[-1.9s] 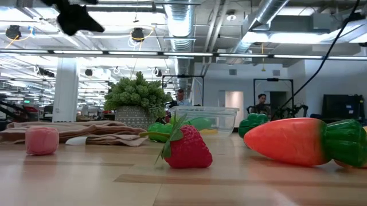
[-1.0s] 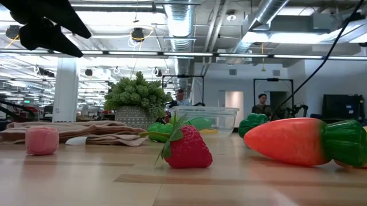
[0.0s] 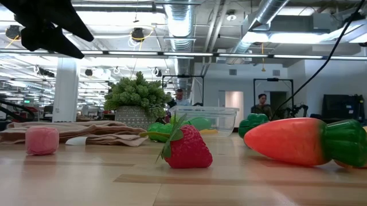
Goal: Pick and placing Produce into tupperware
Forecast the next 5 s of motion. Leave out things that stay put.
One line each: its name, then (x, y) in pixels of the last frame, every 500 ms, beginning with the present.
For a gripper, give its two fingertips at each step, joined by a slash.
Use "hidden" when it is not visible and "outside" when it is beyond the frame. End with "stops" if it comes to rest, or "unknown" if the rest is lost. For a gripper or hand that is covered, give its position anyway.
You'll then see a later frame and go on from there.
small pink round toy fruit: hidden hidden hidden hidden (286, 65) (262, 64) (241, 72) (229, 85) (218, 96) (216, 102) (212, 107)
robot's right gripper: outside outside outside (326, 94)/(328, 98) (286, 64)/(289, 67) (257, 61)/(260, 63) (234, 71)/(238, 72) (226, 75)/(229, 77) (211, 95)/(214, 98) (213, 101)/(215, 103) (210, 97)/(213, 100)

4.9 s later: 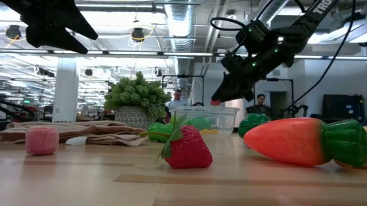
small pink round toy fruit: (216, 101) (198, 129) stops
robot's left gripper: (88, 52)/(97, 39) (88, 53)/(97, 39) (73, 60)/(73, 42) (50, 72)/(25, 52) (53, 77)/(29, 57) (54, 110)/(38, 86) (62, 126)/(53, 110) (56, 134)/(36, 124) (57, 139)/(34, 132) (66, 149)/(41, 149) (63, 152)/(43, 152)
robot's right gripper: (212, 99)/(214, 101) (209, 96)/(214, 101) (214, 65)/(215, 74) (233, 57)/(232, 66) (245, 60)/(243, 70) (251, 47)/(246, 57) (258, 25)/(254, 35) (264, 11)/(260, 23) stops

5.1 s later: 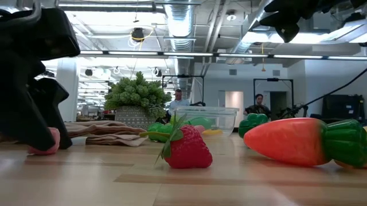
pink cube-shaped toy food: (44, 141) (46, 141) (43, 140) (55, 122) (91, 101) (129, 90) (165, 78) (174, 76) (184, 73) (195, 70) (206, 86)
robot's left gripper: (62, 152)/(44, 152) (57, 153)/(44, 152) (54, 150)/(46, 149) (65, 134)/(58, 129) (109, 108)/(108, 104) (141, 94)/(142, 94) (176, 78)/(177, 79) (168, 84)/(166, 87) (190, 73)/(190, 75) (201, 72)/(203, 73) (207, 83)/(210, 82)
robot's right gripper: (264, 12)/(260, 23) (264, 12)/(260, 23) (264, 12)/(260, 23) (264, 12)/(260, 23) (264, 12)/(260, 23) (265, 11)/(260, 22) (265, 11)/(260, 22) (264, 14)/(259, 25) (256, 23)/(251, 33) (246, 19)/(241, 29) (245, 1)/(241, 12)

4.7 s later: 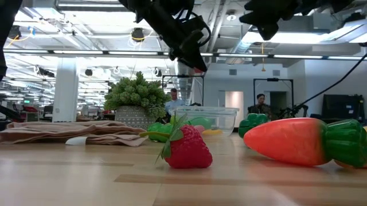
pink cube-shaped toy food: (199, 68) (210, 98) (216, 98) (216, 117) (216, 128) stops
robot's left gripper: (203, 71)/(206, 71) (213, 101)/(217, 100) (218, 102)/(223, 101) (219, 102)/(225, 100) (230, 78)/(236, 73) (216, 42)/(220, 35) (181, 14)/(182, 7) outside outside outside outside
robot's right gripper: (244, 9)/(240, 20) (246, 1)/(242, 12) outside/(244, 7) outside/(244, 7) outside/(255, 12) outside/(287, 3) outside/(285, 9) outside/(269, 13) (271, 32)/(267, 45) (279, 52)/(269, 64) (270, 84)/(256, 87)

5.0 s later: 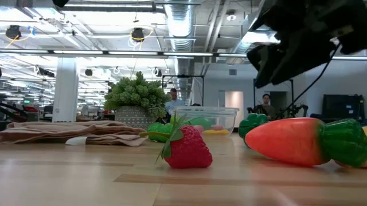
green toy bell pepper: (255, 130) (255, 130) (255, 130) (255, 130) (254, 130) (254, 130) (253, 130) (252, 130) (252, 129) (249, 121) (234, 94)
robot's right gripper: (270, 84)/(256, 87) (255, 97)/(237, 96) (269, 98)/(241, 96) (275, 123)/(243, 118) (272, 120)/(240, 115) (260, 137)/(230, 131) (262, 144)/(237, 142) (258, 143)/(239, 142) (256, 141)/(238, 141) (253, 132)/(235, 137) (229, 97)/(218, 108)

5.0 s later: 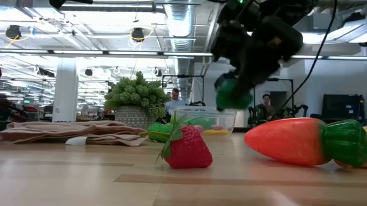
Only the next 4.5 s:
green toy bell pepper: (234, 94) (222, 53) (222, 46) (224, 52) (213, 69) (204, 88) (194, 93) (193, 96) stops
robot's right gripper: (229, 97)/(218, 108) (211, 46)/(207, 59) (213, 42)/(212, 53) (214, 52)/(216, 60) (202, 70)/(206, 76) (192, 88)/(198, 94) (182, 94)/(188, 99) (183, 98)/(189, 103) (181, 97)/(186, 102) (181, 96)/(186, 101)

